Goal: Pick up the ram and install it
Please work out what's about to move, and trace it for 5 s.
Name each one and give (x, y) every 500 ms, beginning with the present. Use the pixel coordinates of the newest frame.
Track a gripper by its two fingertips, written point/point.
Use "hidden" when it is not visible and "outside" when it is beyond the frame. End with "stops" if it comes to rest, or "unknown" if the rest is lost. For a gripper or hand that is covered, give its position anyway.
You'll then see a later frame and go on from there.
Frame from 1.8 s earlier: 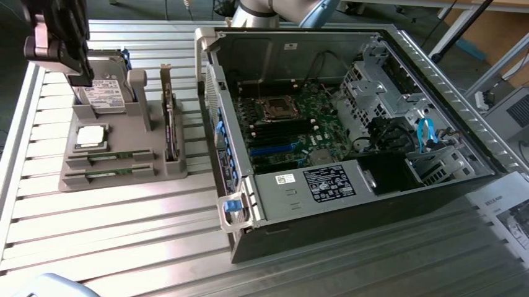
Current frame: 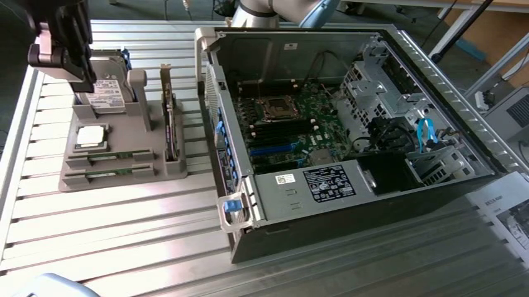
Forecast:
gripper: (88, 82)/(86, 90) (90, 87)/(88, 94) (92, 91)/(90, 98) (94, 94)/(92, 102) (96, 98)/(94, 106) (97, 101)/(96, 109) (99, 104)/(98, 112) (101, 107)/(99, 115) (103, 111)/(101, 118) (105, 115)/(104, 122) (106, 118)/(105, 125)

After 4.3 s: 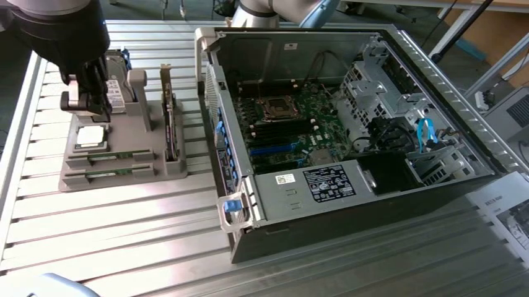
gripper: (104, 113)/(103, 121) (106, 117)/(105, 124) (107, 120)/(106, 127) (112, 132)/(111, 139) (112, 140)/(111, 148) (112, 143)/(111, 151) (112, 146)/(111, 153) (112, 147)/(111, 155) (112, 148)/(111, 155) stops

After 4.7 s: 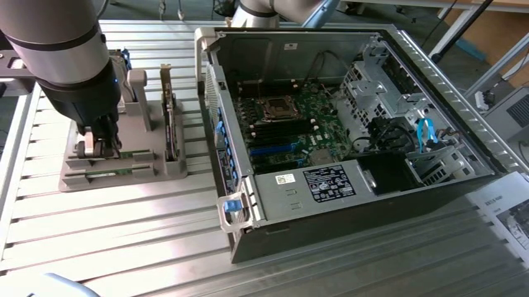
gripper: (113, 150)/(113, 158) (114, 152)/(113, 160) (115, 154)/(114, 162) (116, 156)/(115, 163) (117, 158)/(116, 165) (117, 159)/(116, 167) (118, 161)/(117, 168) (118, 162)/(118, 169) stops

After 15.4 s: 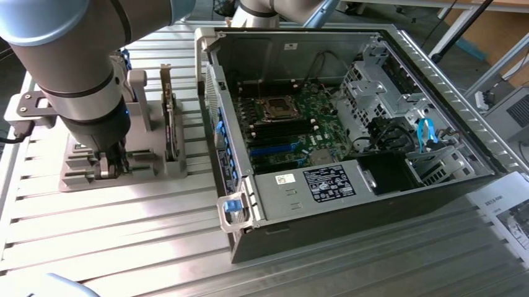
green RAM stick: (109, 172) (108, 171) (107, 170) (106, 168) (104, 165) (101, 161) (98, 157) (96, 152) (93, 148) (91, 144) (88, 140)
gripper: (121, 172)/(120, 173) (120, 170)/(120, 171) (119, 168)/(119, 169) (118, 166)/(118, 167) (116, 163)/(116, 163) (115, 158)/(115, 159) (113, 154)/(113, 155) (111, 149)/(110, 150) (108, 144)/(108, 145) (107, 140)/(106, 141) (105, 136)/(105, 137)

